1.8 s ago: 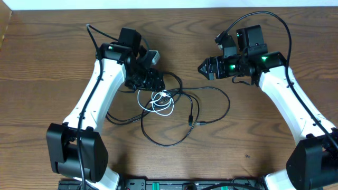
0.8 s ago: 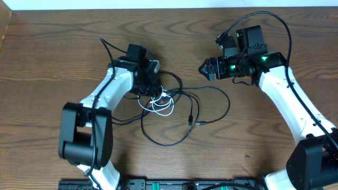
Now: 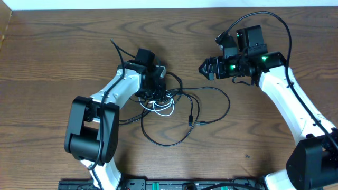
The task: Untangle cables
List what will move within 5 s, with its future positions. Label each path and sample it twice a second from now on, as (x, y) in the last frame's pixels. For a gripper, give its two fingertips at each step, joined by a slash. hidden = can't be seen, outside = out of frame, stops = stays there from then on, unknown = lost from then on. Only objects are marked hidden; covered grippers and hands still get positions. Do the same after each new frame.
white cable: (160, 101) (159, 100) (159, 99) (159, 99) (159, 99) (159, 100) (156, 90) (151, 72) (150, 68) (154, 67) (168, 70)
robot's left gripper: (157, 97)/(165, 99) (161, 90)/(163, 90) (154, 49)/(156, 50) (150, 70)/(161, 69) (157, 84)/(167, 83) (162, 88)/(164, 88) (159, 43)/(160, 43) (133, 7)/(135, 7) (134, 10)/(135, 10) (134, 13)/(135, 12) (130, 24)/(139, 23)
robot's right gripper: (200, 69)/(217, 67) (199, 69)/(217, 66) (198, 68)/(215, 64) (201, 67)/(219, 66) (203, 66)/(222, 66) (203, 66)/(222, 66) (202, 65)/(222, 64) (174, 69)/(189, 59) (152, 91)/(164, 78) (156, 80)/(156, 79) (169, 67)/(169, 67)

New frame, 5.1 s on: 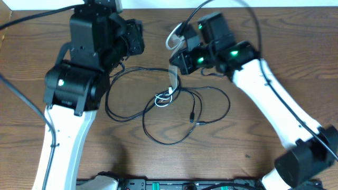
white cable: (171, 71) (160, 85) (157, 93) (155, 90) (156, 91) (157, 92) (157, 92) (156, 92) (157, 95) (168, 81) (169, 80)
black cable: (177, 107) (177, 107) (177, 107) (177, 107) (177, 107) (177, 107) (179, 108) (180, 108) (181, 109) (182, 89) (177, 87)
black cable: (148, 94) (148, 94) (148, 94) (148, 94) (148, 94) (148, 94) (150, 94) (152, 95) (153, 96) (161, 85) (160, 86)
robot's left gripper: (126, 27)/(143, 24) (127, 51)/(147, 48) (132, 81)/(147, 78) (139, 96)/(149, 93) (151, 100)/(159, 99) (155, 97)/(163, 95) (162, 100)/(170, 98) (162, 101)/(169, 99) (166, 102)/(167, 102) (179, 62)/(180, 62) (179, 58)/(180, 58)
robot's right gripper: (170, 60)/(170, 60) (180, 56)/(180, 56) (196, 51)/(199, 51) (193, 51)/(206, 49) (192, 51)/(207, 48) (192, 51)/(208, 48) (192, 52)/(208, 49) (193, 52)/(208, 49) (192, 52)/(208, 49) (187, 53)/(202, 50) (183, 56)/(197, 53)

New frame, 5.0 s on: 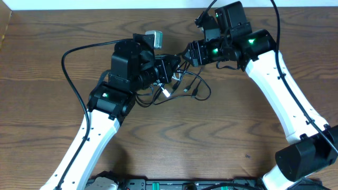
white cable: (169, 80) (167, 79) (167, 73) (147, 54) (135, 53) (141, 53) (143, 51) (156, 45) (154, 39) (141, 32) (158, 27)
black cable: (177, 87) (174, 87) (172, 90) (164, 99) (154, 95) (153, 96) (155, 95) (171, 86) (176, 84) (174, 86) (177, 79)
black cable: (160, 86) (158, 87) (154, 90) (145, 96) (138, 97) (137, 98) (140, 97) (161, 86) (168, 83) (167, 85) (172, 77)
robot's left gripper: (179, 58)/(180, 58) (176, 56)/(177, 56) (166, 40)/(167, 40) (123, 6)/(123, 7) outside (120, 4)/(121, 4) (120, 5)/(121, 5) (119, 3)/(120, 3) outside outside (112, 1)/(113, 1)
robot's right gripper: (183, 56)/(197, 53) (176, 65)/(187, 63) (174, 74)/(178, 74) (176, 82)/(182, 82) (174, 82)/(188, 83) (167, 72)/(182, 65) (151, 83)/(159, 72) (195, 48)/(195, 48) (177, 49)/(195, 40) (146, 63)/(155, 49) outside

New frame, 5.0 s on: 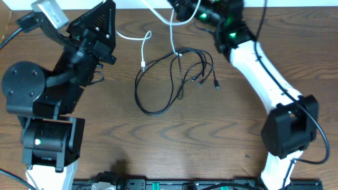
white cable: (158, 27) (205, 34) (286, 67) (288, 76) (270, 78) (250, 86) (256, 78) (279, 53) (291, 59) (294, 70) (296, 70)
black cable: (177, 79) (181, 80) (187, 82) stops
robot's left gripper: (112, 1)/(113, 1) outside (261, 49)/(278, 55) (226, 62)/(249, 68) (164, 52)/(190, 58) (121, 54)/(148, 53) stops
robot's right gripper: outside (211, 23)/(211, 23) (290, 47)/(290, 47) (281, 46)/(307, 56) (252, 59)/(276, 63) (228, 77)/(251, 79) (227, 90)/(239, 92) (277, 56)/(277, 56) (307, 45)/(324, 45) (283, 42)/(312, 45) (234, 43)/(258, 42)

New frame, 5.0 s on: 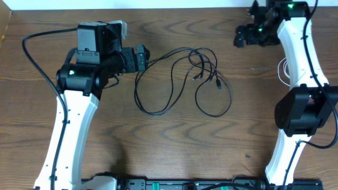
black cable: (187, 82) (187, 82) (186, 82) (186, 82) (205, 76) (220, 71) (224, 69) (227, 68) (228, 68) (229, 68) (232, 69)
black cable: (173, 77) (173, 77) (173, 77) (173, 77) (177, 77) (180, 78) (180, 78) (180, 78) (180, 78) (180, 78) (164, 62)
robot's left gripper: (123, 55)/(149, 53) (124, 56)/(150, 54) (124, 56)/(150, 54) (124, 56)/(150, 54) (124, 56)/(150, 55) (125, 57)/(151, 56) (150, 63)/(174, 65) (171, 82)/(193, 90) (180, 89)/(200, 98) (175, 86)/(194, 97) (147, 78)/(168, 83)
robot's right gripper: (234, 43)/(258, 42) (212, 62)/(233, 58) (203, 84)/(213, 81) (207, 80)/(207, 80) (248, 6)/(248, 6) outside outside (314, 2)/(314, 2) (312, 2)/(312, 2) (312, 3)/(312, 3) outside

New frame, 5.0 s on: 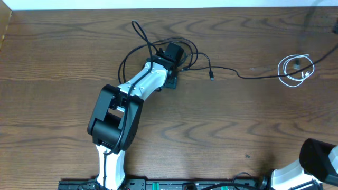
black cable: (232, 69) (227, 71) (230, 78) (240, 75) (251, 80) stops
robot's left gripper: (147, 78)/(168, 83) (147, 79)/(166, 83) (146, 52)/(148, 52) (138, 49)/(146, 49) (138, 51)/(147, 52) (144, 52)/(157, 54) (166, 68)/(176, 73) (167, 76)/(177, 81) (165, 74)/(175, 80) (164, 72)/(174, 77) (159, 73)/(169, 77)
robot's right gripper: outside outside outside outside outside (296, 11)/(322, 16) (281, 19)/(307, 24) (281, 21)/(308, 24) stops

